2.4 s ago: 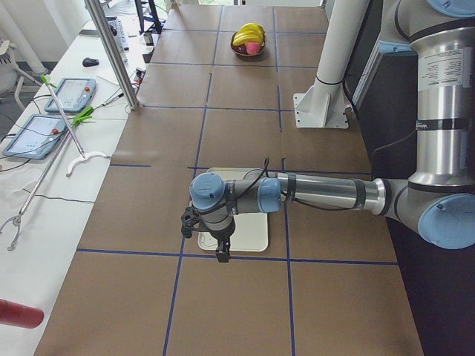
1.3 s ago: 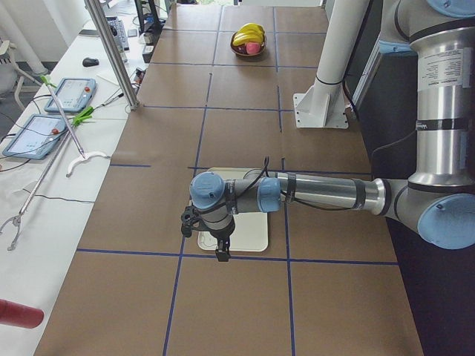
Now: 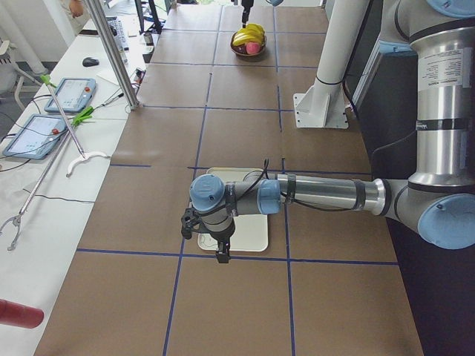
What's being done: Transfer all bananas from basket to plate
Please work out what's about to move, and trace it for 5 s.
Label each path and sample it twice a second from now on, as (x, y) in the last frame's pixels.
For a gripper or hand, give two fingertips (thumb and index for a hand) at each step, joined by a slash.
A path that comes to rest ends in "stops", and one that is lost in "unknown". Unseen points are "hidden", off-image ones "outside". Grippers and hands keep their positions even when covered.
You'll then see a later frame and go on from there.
bright yellow banana: (252, 29) (252, 29) (252, 29) (251, 30) (245, 36) (239, 42) (233, 49) (234, 62) (235, 75) (235, 84) (234, 88)
human hand on the right: (72, 13)/(75, 17) (58, 25)/(61, 29) (43, 37)/(47, 41) (31, 47)/(35, 51) (29, 45)/(33, 50) (28, 44)/(32, 49) (27, 43)/(31, 47) (30, 37)/(33, 41) (32, 31)/(36, 35) (37, 30)/(41, 34) (43, 33)/(47, 37)
robot's left gripper: (227, 258)/(230, 231) (227, 257)/(230, 231) (228, 257)/(230, 231) (227, 257)/(230, 231) (223, 249)/(227, 223) (200, 222)/(209, 199) (200, 194)/(205, 172) (210, 152)/(209, 131) (220, 122)/(215, 103) (226, 101)/(219, 84) (234, 101)/(226, 85)
robot's right gripper: (245, 26)/(248, 20) (248, 28)/(250, 21) (250, 29)/(251, 24) (250, 28)/(251, 25) (246, 24)/(246, 21) (236, 28)/(236, 27) (235, 47)/(236, 46) (237, 65)/(237, 64) (237, 76)/(238, 76) (238, 86)/(238, 87) (240, 88)/(241, 89)

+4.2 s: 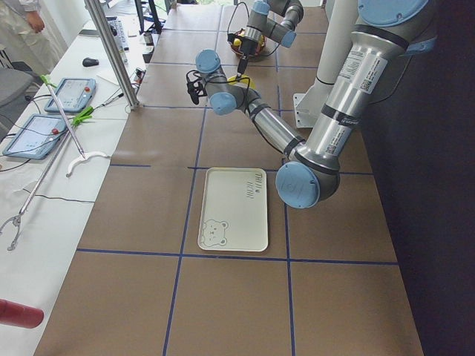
bright yellow banana: (236, 82) (235, 86) (234, 90) (233, 94) (233, 97) (232, 100) (230, 127) (227, 167) (225, 190) (224, 214) (223, 234)
human hand on the right: (33, 29)/(37, 33) (39, 32)/(43, 36) (45, 34)/(50, 39) (46, 37)/(51, 42) (46, 41)/(51, 45) (45, 44)/(51, 48) (35, 42)/(39, 46) (18, 37)/(22, 42) (21, 33)/(25, 38) (25, 29)/(29, 34) (28, 27)/(32, 32)
robot's left gripper: (223, 111)/(217, 93) (230, 100)/(222, 83) (235, 102)/(227, 86) (233, 97)/(229, 91) (233, 97)/(230, 92) (230, 101)/(227, 95) (224, 129)/(220, 124) (223, 173)/(219, 168) (220, 214)/(217, 208) (217, 235)/(214, 228) (216, 237)/(210, 217)
robot's right gripper: (237, 82)/(237, 82) (239, 87)/(239, 88) (241, 88)/(241, 89) (242, 89)/(242, 90) (242, 87)/(243, 89) (243, 82)/(245, 85) (239, 75)/(242, 74) (233, 67)/(235, 62) (236, 60)/(236, 54) stops

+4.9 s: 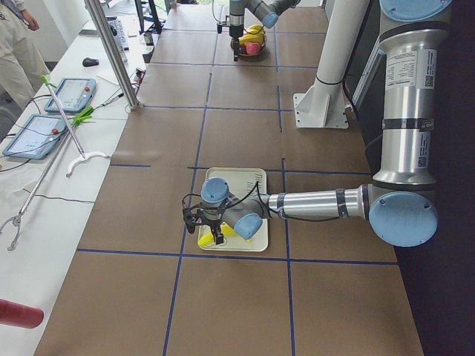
darker yellow banana: (247, 39) (247, 39) (247, 39) (247, 39) (247, 39) (247, 39) (247, 39) (247, 38) (247, 37) (244, 40) (240, 48)
human hand on the left: outside outside outside (18, 56)/(21, 60) (19, 68)/(22, 72) (14, 67)/(17, 72) (19, 73)/(22, 78) stops
human hand on the right: (29, 26)/(33, 30) (24, 36)/(27, 41) (19, 46)/(22, 51) (19, 61)/(22, 66) (21, 73)/(24, 77) (16, 73)/(19, 78) (23, 79)/(27, 84) (27, 82)/(31, 87) stops
robot's left gripper: (217, 239)/(211, 220) (212, 212)/(207, 191) (211, 200)/(205, 179) (211, 199)/(205, 179) (211, 200)/(206, 179) (211, 200)/(206, 179) (212, 201)/(206, 180) (212, 201)/(206, 180) (212, 200)/(207, 180) (212, 197)/(207, 176) (210, 182)/(208, 161)
robot's right gripper: (236, 60)/(236, 54) (242, 50)/(240, 44) (250, 39)/(246, 31) (254, 34)/(251, 27) (256, 36)/(253, 30) (257, 39)/(255, 33) (257, 41)/(255, 35) (256, 42)/(254, 37) (256, 42)/(254, 38) (255, 35)/(254, 33) (248, 40)/(246, 39)

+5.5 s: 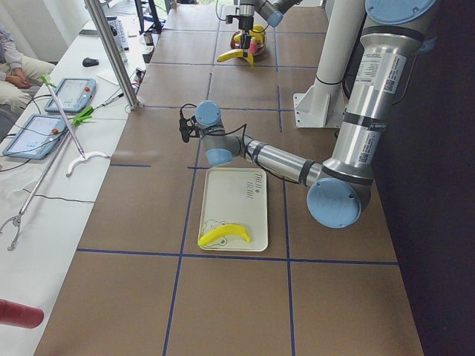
darker yellow banana: (236, 56) (239, 68) (239, 74) (238, 78) (238, 82) (238, 82) (235, 90) (231, 122) (228, 161) (226, 196) (224, 210)
robot's left gripper: (210, 146)/(207, 127) (218, 113)/(212, 95) (227, 94)/(222, 75) (232, 91)/(225, 73) (230, 89)/(227, 78) (229, 87)/(226, 81) (227, 93)/(224, 87) (220, 125)/(216, 119) (216, 165)/(212, 159) (213, 208)/(208, 203) (209, 223)/(203, 216)
robot's right gripper: (245, 57)/(244, 56) (247, 71)/(245, 71) (247, 84)/(246, 84) (247, 87)/(246, 87) (247, 86)/(246, 86) (248, 85)/(246, 85) (250, 81)/(248, 81) (247, 80)/(246, 78) (246, 73)/(246, 66) stops

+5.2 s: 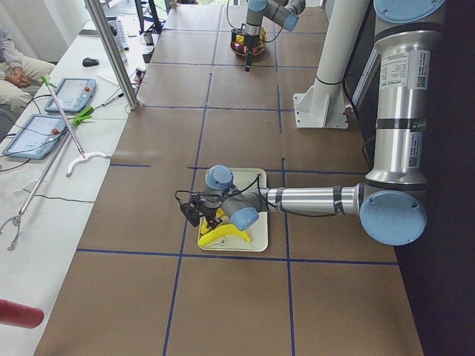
robot's left gripper: (209, 226)/(198, 212) (206, 205)/(194, 187) (211, 169)/(203, 150) (219, 165)/(211, 146) (219, 165)/(212, 146) (219, 164)/(212, 145) (220, 163)/(212, 144) stops
robot's right gripper: (247, 70)/(247, 62) (249, 65)/(248, 57) (251, 49)/(248, 40) (256, 37)/(251, 29) (258, 35)/(253, 28) (257, 34)/(254, 27) (257, 35)/(254, 28) (257, 35)/(255, 29) (256, 36)/(255, 31) stops

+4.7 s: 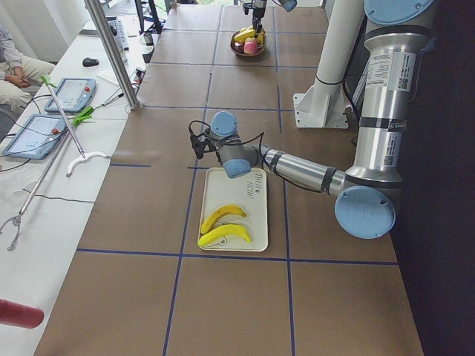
yellow banana: (248, 34) (247, 32) (246, 30) (239, 36) (231, 47) (229, 64) (235, 74) (241, 81) (244, 84) stops
robot's left gripper: (220, 161)/(213, 141) (220, 161)/(213, 142) (220, 158)/(213, 139) (217, 147)/(212, 127) (223, 127)/(219, 107) (232, 103)/(225, 85) (233, 93)/(225, 77) (232, 93)/(225, 78) (234, 95)/(226, 80) (236, 95)/(228, 80) (239, 94)/(232, 78)
robot's right gripper: (257, 36)/(255, 32) (256, 37)/(254, 33) (254, 32)/(253, 30) (247, 32)/(245, 31) (237, 47)/(236, 47) (237, 65)/(236, 66) (239, 77)/(238, 78) (247, 85)/(246, 85) (251, 88)/(250, 88) stops

